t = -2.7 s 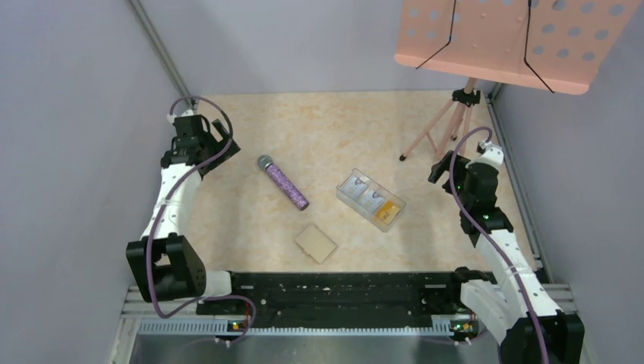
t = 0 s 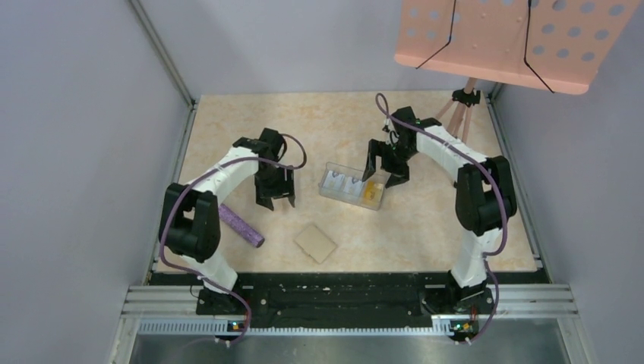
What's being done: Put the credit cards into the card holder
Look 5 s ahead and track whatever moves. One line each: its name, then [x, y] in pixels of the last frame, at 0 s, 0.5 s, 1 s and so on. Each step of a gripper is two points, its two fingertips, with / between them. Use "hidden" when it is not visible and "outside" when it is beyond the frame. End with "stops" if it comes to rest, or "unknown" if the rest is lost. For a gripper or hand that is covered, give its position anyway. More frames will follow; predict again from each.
beige card holder with blue sleeves: [316, 243] [316, 243] [316, 243] [318, 225] [321, 207] [335, 191] [337, 185] [338, 169] [340, 153] [340, 148] [335, 145]
purple glitter microphone: [236, 222] [219, 244] hidden hidden hidden hidden [182, 278] [182, 278] [182, 278] hidden hidden
robot's left gripper: [274, 209]/[293, 206] [290, 243]/[307, 233] [299, 248]/[308, 242] [307, 222]/[307, 222] [313, 200]/[313, 200] [327, 182]/[327, 182] [323, 177]/[331, 173] [317, 167]/[330, 163] [316, 171]/[330, 165] [335, 166]/[343, 160] [342, 160]/[343, 159]
robot's right gripper: [364, 181]/[385, 187] [357, 205]/[375, 202] [338, 221]/[350, 218] [339, 213]/[354, 210] [338, 190]/[351, 190] [335, 180]/[342, 182] [337, 180]/[337, 180] [335, 166]/[335, 167] [341, 155]/[341, 155] [339, 148]/[339, 148] [338, 144]/[343, 151]

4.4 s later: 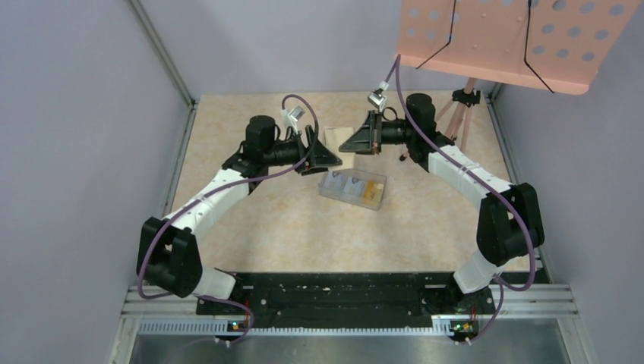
beige card holder with blue sleeves: [340, 149] [336, 146] [330, 143] hidden [319, 152] [321, 144] [322, 142] [339, 160] [345, 173] [342, 182] [337, 190]
robot's left gripper: [332, 167]/[341, 161] [342, 161]/[344, 160] [327, 159]/[329, 159] [288, 155]/[291, 157] [295, 144]/[296, 147] [296, 134]/[296, 137] [295, 134]/[296, 142] [303, 166]/[314, 181] [318, 178]/[332, 180] [320, 174]/[325, 169] [320, 186]/[325, 182]
robot's right gripper: [339, 149]/[339, 149] [338, 145]/[342, 150] [339, 142]/[353, 154] [340, 138]/[355, 151] [336, 123]/[346, 138] [322, 129]/[329, 145] [321, 135]/[321, 136] [338, 150]/[338, 151] [351, 167]/[352, 167] [351, 177]/[351, 177] [344, 185]/[344, 185]

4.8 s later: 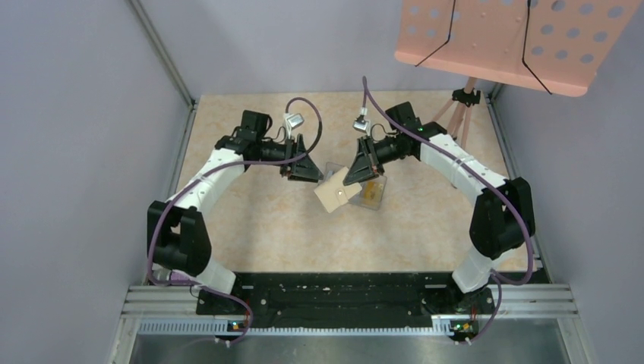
beige card holder with blue sleeves: [337, 190] [337, 190] [330, 185] [308, 173] [305, 171] [305, 171] [307, 166] [305, 170] [308, 168] stops
robot's left gripper: [318, 180]/[323, 176] [325, 195]/[327, 193] [322, 192]/[323, 192] [303, 182]/[304, 182] [300, 177]/[301, 177] [300, 179]/[301, 179] [300, 176]/[302, 176] [300, 179]/[301, 179] [305, 177]/[306, 177] [304, 177]/[306, 177] [299, 178]/[309, 176]
robot's right gripper: [344, 184]/[345, 184] [343, 184]/[343, 184] [336, 171]/[350, 174] [318, 162]/[336, 161] [306, 174]/[320, 173] [308, 173]/[317, 172] [322, 180]/[330, 179] [346, 170]/[363, 173] [325, 171]/[337, 178] [322, 176]/[327, 180] [322, 177]/[322, 177]

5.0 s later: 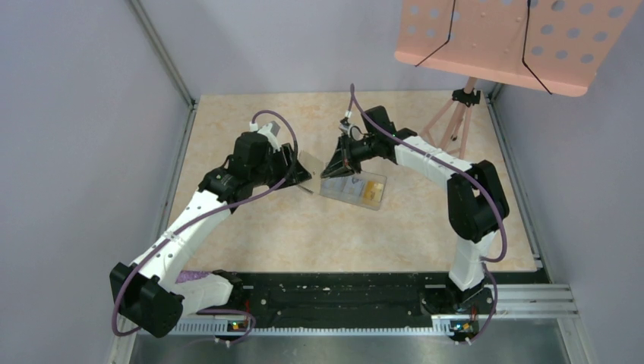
beige card holder with blue sleeves: [311, 172] [329, 186] [328, 184] [329, 181] [327, 185] [323, 179] [326, 188] [330, 194] [339, 190] [343, 190] [344, 196]
robot's left gripper: [298, 178]/[309, 175] [270, 172]/[298, 168] [286, 165]/[310, 178] [308, 164]/[323, 187] [307, 153]/[322, 178] [306, 152]/[319, 180] [318, 155]/[323, 186] [329, 161]/[331, 189] [328, 180]/[328, 180] [327, 181]/[327, 181] [329, 188]/[329, 188]
robot's right gripper: [322, 176]/[322, 176] [325, 166]/[325, 167] [323, 161]/[323, 161] [328, 157]/[328, 157] [328, 156]/[328, 156] [327, 163]/[327, 163] [329, 167]/[329, 167] [330, 169]/[330, 169] [329, 168]/[329, 168] [340, 163]/[349, 164] [339, 175]/[349, 170]

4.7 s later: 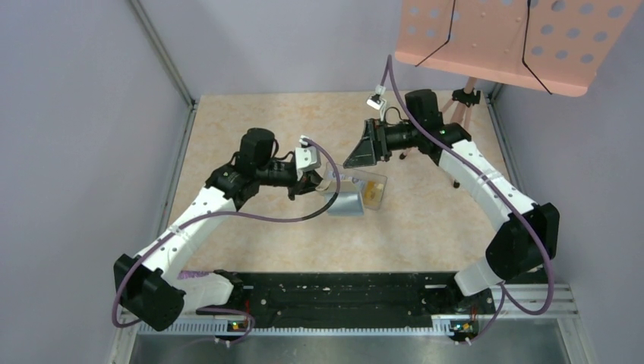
beige card holder with blue sleeves: [344, 195] [345, 197] [345, 200] [342, 202] [345, 181] [346, 174] stops
robot's left gripper: [328, 186]/[328, 186] [329, 186]/[329, 186] [327, 187]/[327, 187] [321, 168]/[329, 188] [285, 155]/[311, 165] [304, 189]/[325, 192] [306, 187]/[326, 188] [309, 181]/[328, 181] [315, 180]/[330, 181] [316, 175]/[331, 176] [321, 171]/[335, 171]
robot's right gripper: [343, 165]/[352, 161] [337, 182]/[345, 177] [337, 185]/[341, 182] [337, 183]/[337, 183] [345, 157]/[345, 157] stops

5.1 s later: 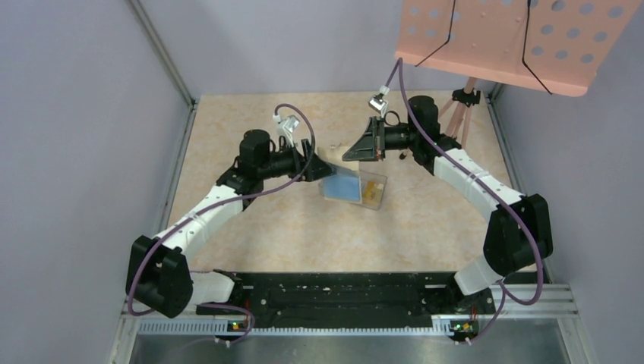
beige card holder with blue sleeves: [342, 176] [337, 178] [328, 182] [326, 187] [330, 177] [333, 172] [332, 182] [332, 187] [350, 177] [388, 172] [390, 172]
robot's left gripper: [323, 169]/[335, 170] [332, 163]/[333, 163] [326, 168]/[326, 168] [324, 179]/[324, 179] [323, 179]/[327, 177] [325, 182]/[325, 182] [321, 186]/[321, 186] [318, 194]/[318, 194] [309, 176]/[320, 175] [309, 176]/[320, 172] [317, 179]/[325, 177]
robot's right gripper: [342, 157]/[342, 157] [341, 156]/[341, 156] [351, 148]/[356, 153] [326, 180]/[334, 177] [328, 178]/[328, 178] [338, 163]/[339, 164] [339, 166]/[344, 168] [334, 183]/[334, 183] [356, 173]/[357, 173] [393, 170]/[393, 170] [392, 171]/[393, 172]

